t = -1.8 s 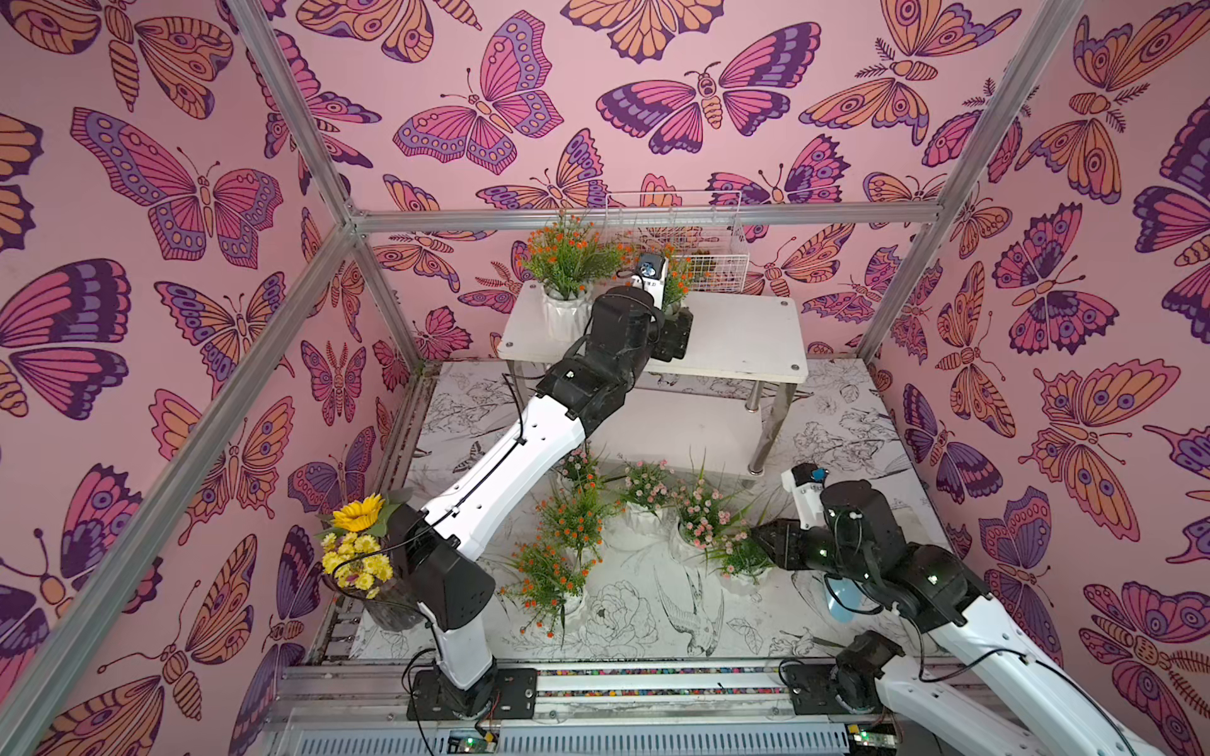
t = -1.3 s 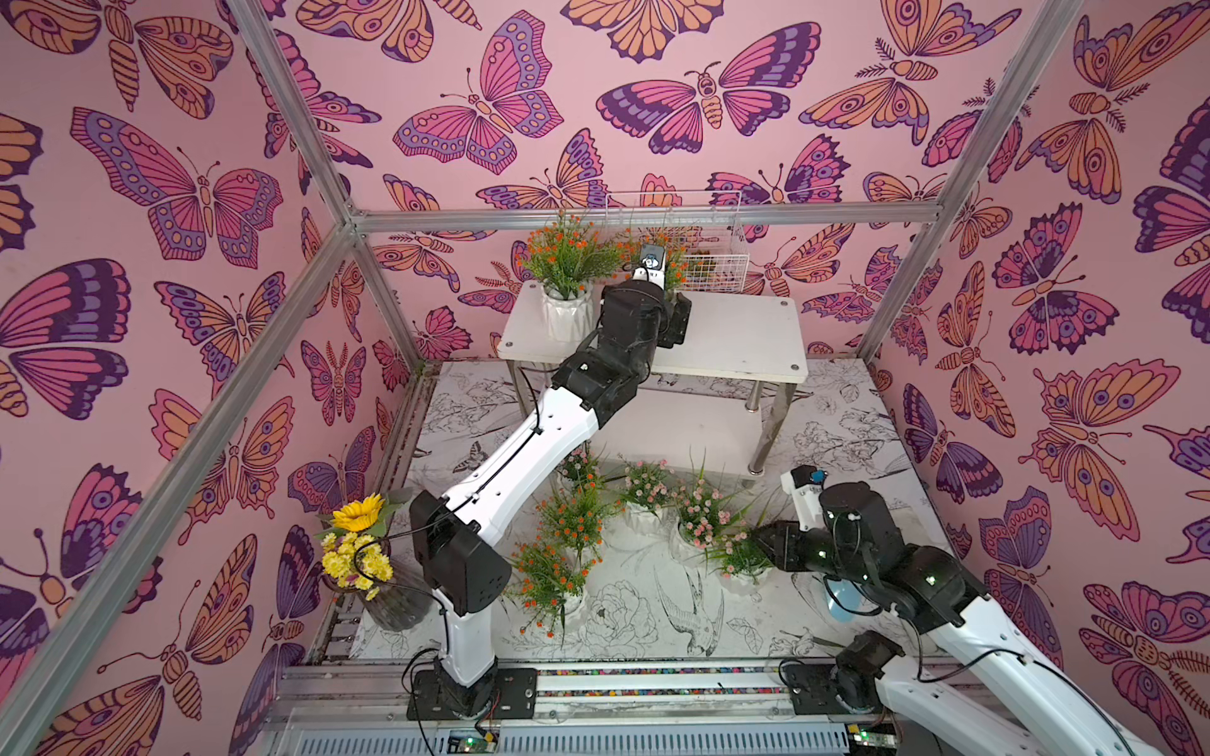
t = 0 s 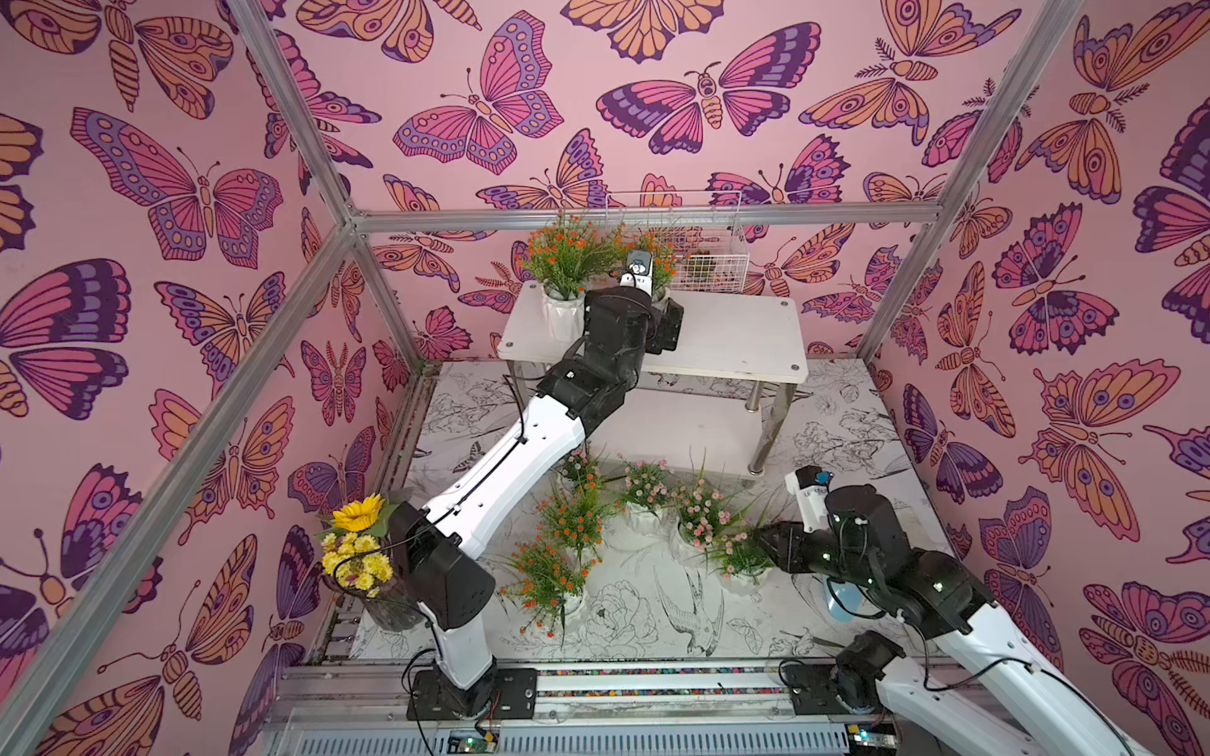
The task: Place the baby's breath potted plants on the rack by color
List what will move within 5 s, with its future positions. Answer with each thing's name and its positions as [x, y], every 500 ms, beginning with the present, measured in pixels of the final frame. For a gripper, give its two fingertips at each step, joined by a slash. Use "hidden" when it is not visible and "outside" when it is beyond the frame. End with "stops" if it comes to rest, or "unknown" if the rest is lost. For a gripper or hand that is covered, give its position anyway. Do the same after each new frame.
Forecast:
orange-flowered potted plant: [550, 584] [550, 584] [550, 584] [550, 584] [550, 584] [550, 584] [550, 584] [550, 584] [553, 585] [557, 587] [575, 581]
left gripper: [611, 304]/[677, 304] [601, 326]/[658, 328] [577, 376]/[630, 378] [562, 444]/[610, 451] [554, 488]/[592, 501] [546, 500]/[579, 518] stops
right gripper: [751, 535]/[754, 529] [749, 535]/[753, 529] [737, 524]/[740, 519] [694, 525]/[698, 519] [638, 558]/[642, 550] [602, 587]/[606, 576] [584, 595]/[588, 581] [576, 598]/[580, 584] [572, 598]/[576, 587] [571, 596]/[574, 589] [588, 589]/[589, 583]

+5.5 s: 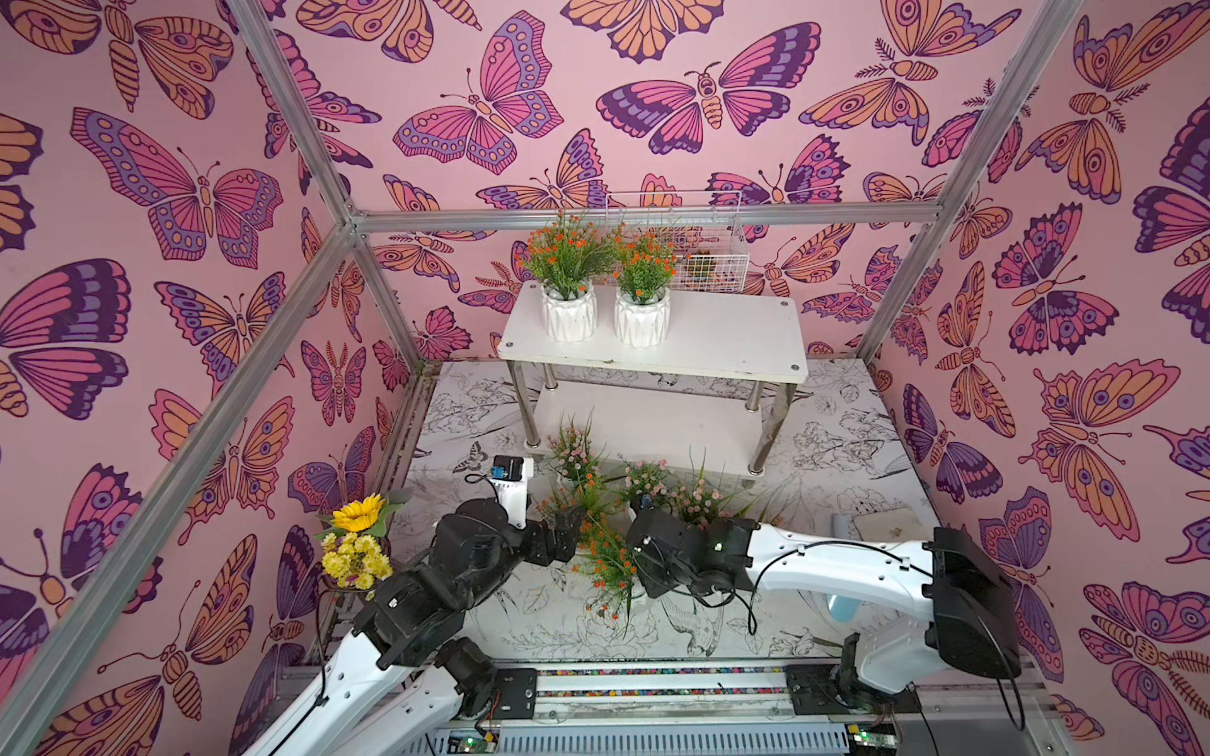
orange-flowered potted plant: [614, 563] [626, 547] [642, 527] [669, 494] [675, 492] [675, 493] [675, 493] [677, 493] [678, 492] [681, 486] [685, 463]
left gripper: [546, 499]/[580, 512] [560, 500]/[597, 515] [574, 502]/[614, 520] [594, 507]/[633, 531] [635, 514]/[667, 547] [664, 511]/[697, 541] [665, 508]/[700, 536] [666, 508]/[701, 534] [667, 507]/[701, 532] [667, 501]/[701, 525] [670, 479]/[705, 503]
right gripper: [630, 573]/[631, 567] [642, 561]/[644, 555] [660, 545]/[662, 539] [692, 517]/[693, 511] [698, 514]/[700, 508] [698, 514]/[700, 508] [698, 514]/[700, 508] [698, 514]/[700, 508] [700, 511]/[704, 502] [716, 494]/[720, 485] [738, 494]/[743, 487]

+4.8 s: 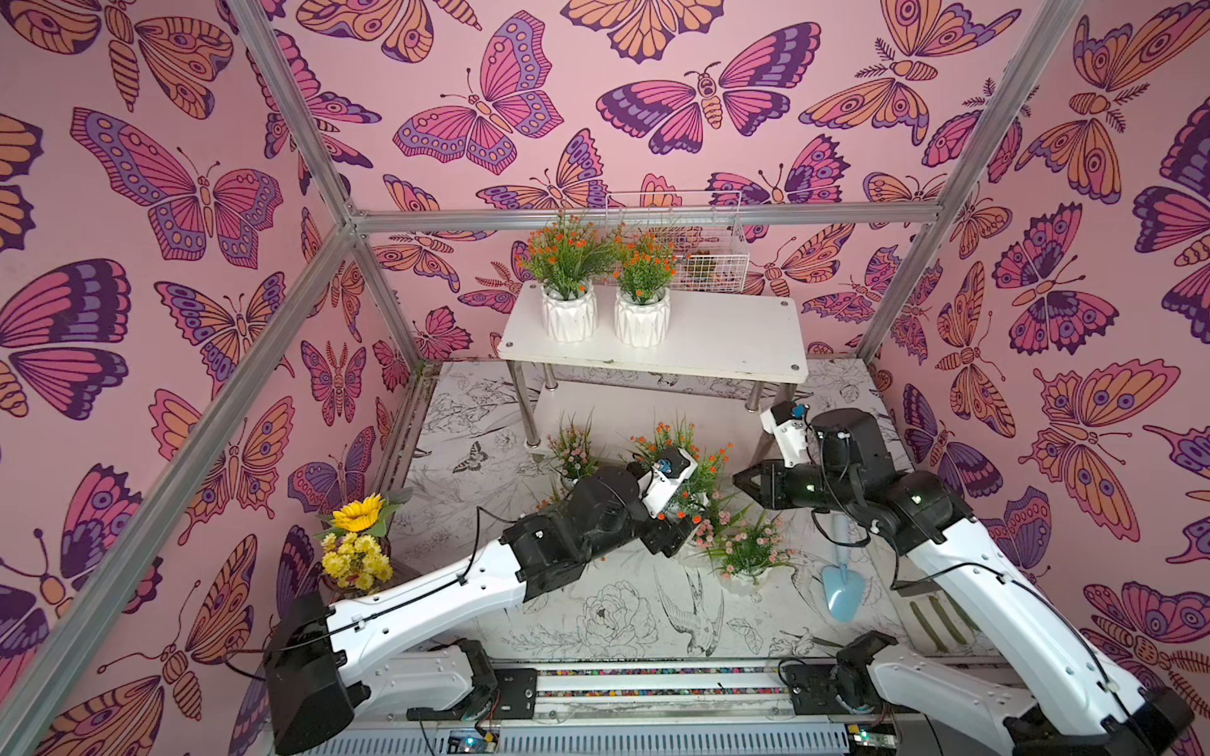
orange-flowered potted plant: [683, 480] [688, 437] [707, 380] [715, 339] [717, 317] [720, 301] [715, 295] stops
left gripper: [667, 495]/[701, 520] [673, 455]/[711, 478] [692, 399]/[735, 417] [697, 357]/[745, 369] [698, 333]/[748, 339] [700, 316]/[752, 319] [690, 310]/[741, 314] [684, 306]/[743, 308] [642, 353]/[696, 356] [599, 401]/[649, 404] [556, 448]/[601, 452]
right gripper: [732, 480]/[737, 472] [747, 516]/[752, 508] [749, 523]/[755, 517] [751, 527]/[756, 521] [751, 528]/[756, 523] [754, 527]/[760, 522] [756, 529]/[762, 524] [758, 531]/[764, 525] [754, 522]/[759, 517] [749, 513]/[755, 508] [745, 505]/[751, 499]

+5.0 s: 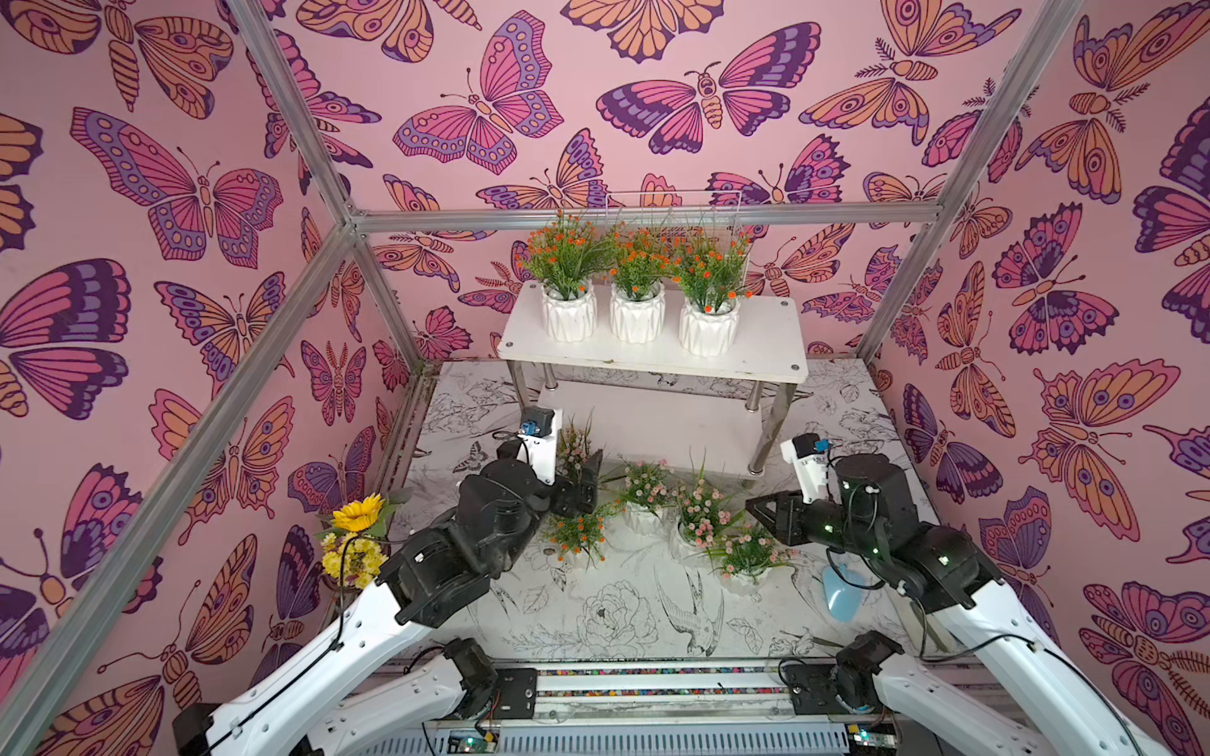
orange-flowered potted plant: [577, 518] [577, 518] [577, 518] [577, 518] [578, 517] [579, 516] [575, 516] [573, 514] [576, 516] [586, 519] [601, 524]
left gripper: [556, 448]/[601, 452] [546, 500]/[569, 514] [545, 521]/[563, 535] [555, 524]/[568, 536] [561, 525]/[569, 534] [565, 525]/[571, 533] [563, 527]/[567, 533] [562, 527]/[565, 533] [566, 527]/[570, 533] [577, 530]/[580, 535] [592, 533]/[596, 539]
right gripper: [745, 505]/[751, 499] [714, 499]/[720, 493] [713, 499]/[719, 493] [714, 499]/[720, 493] [714, 499]/[719, 493] [713, 499]/[718, 493] [713, 501]/[718, 495] [694, 524]/[711, 507] [655, 555]/[679, 534] [623, 578]/[651, 552] [603, 578]/[633, 550]

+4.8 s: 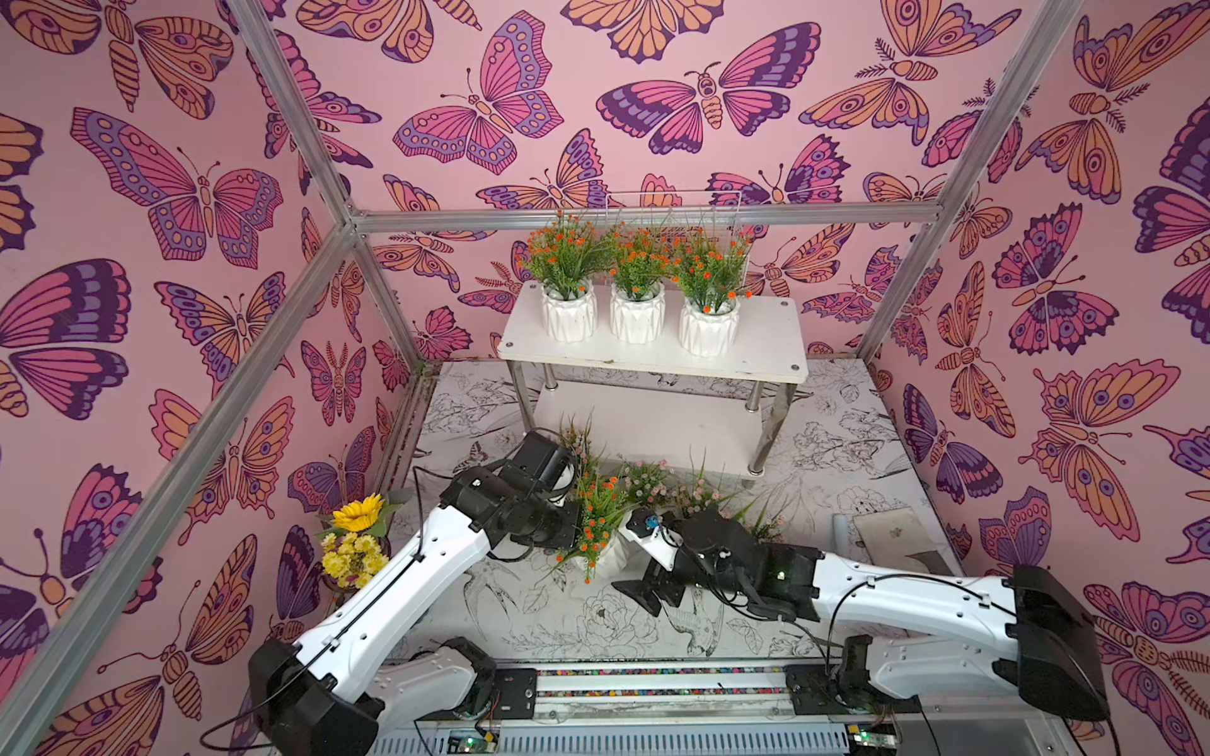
orange-flowered potted plant: [597, 522] [605, 525] [609, 527] [611, 527] [612, 527] [612, 527] [613, 526] [613, 524] [619, 519] [628, 507] [655, 463]
left gripper: [588, 533]/[592, 539] [595, 534]/[599, 540] [600, 536]/[603, 542] [601, 536]/[605, 542] [601, 536]/[605, 542] [601, 535]/[605, 542] [595, 530]/[600, 542] [586, 524]/[594, 541] [569, 520]/[577, 538] [554, 517]/[562, 536] [549, 512]/[559, 531]
right gripper: [611, 584]/[639, 556] [599, 575]/[629, 547] [591, 572]/[624, 542] [589, 570]/[622, 540] [590, 568]/[622, 539] [592, 566]/[622, 539] [591, 563]/[622, 536] [590, 559]/[622, 533] [595, 556]/[627, 530] [603, 543]/[635, 518] [625, 489]/[660, 470]

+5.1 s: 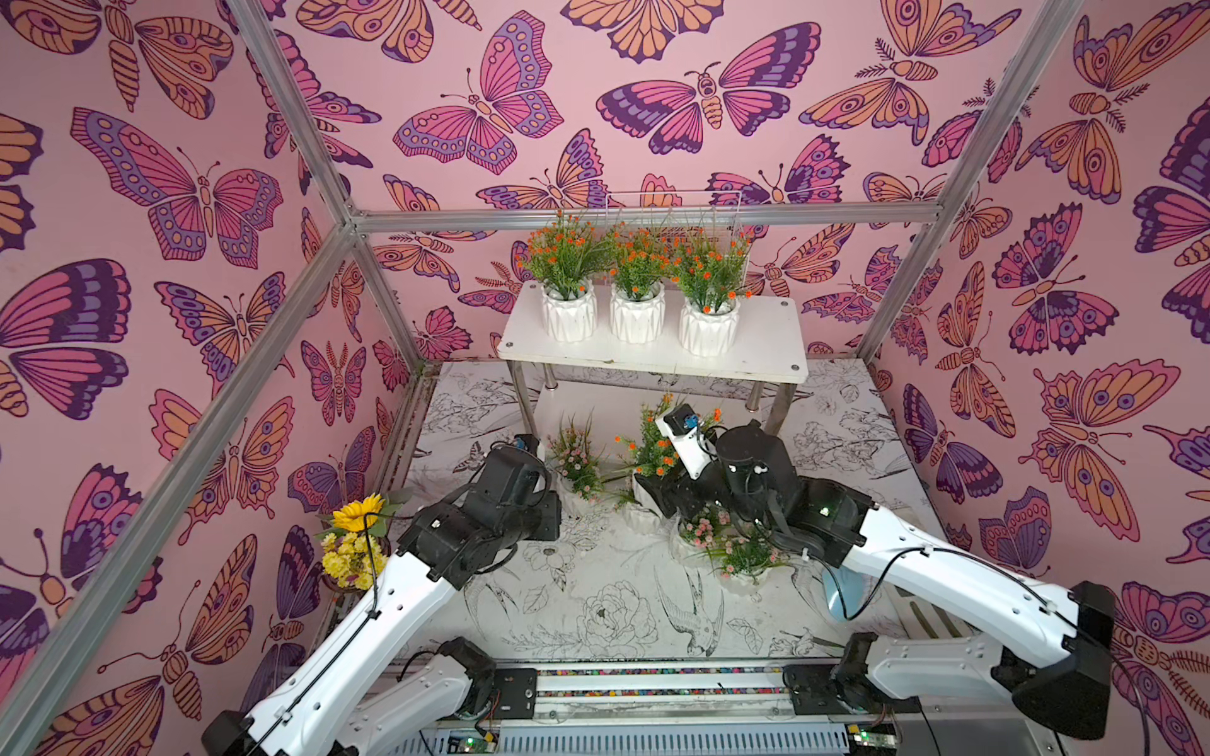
orange-flowered potted plant: [664, 454] [715, 397] [751, 374] [786, 352] [788, 331] [788, 310] [786, 302] [782, 298] stops
right gripper: [633, 476]/[669, 459] [675, 418]/[715, 406] [707, 392]/[751, 385] [739, 367]/[786, 363] [744, 341]/[791, 340] [751, 323]/[797, 323] [750, 314]/[797, 315] [748, 307]/[795, 310] [745, 301]/[794, 304] [742, 296]/[795, 302] [754, 289]/[804, 295]

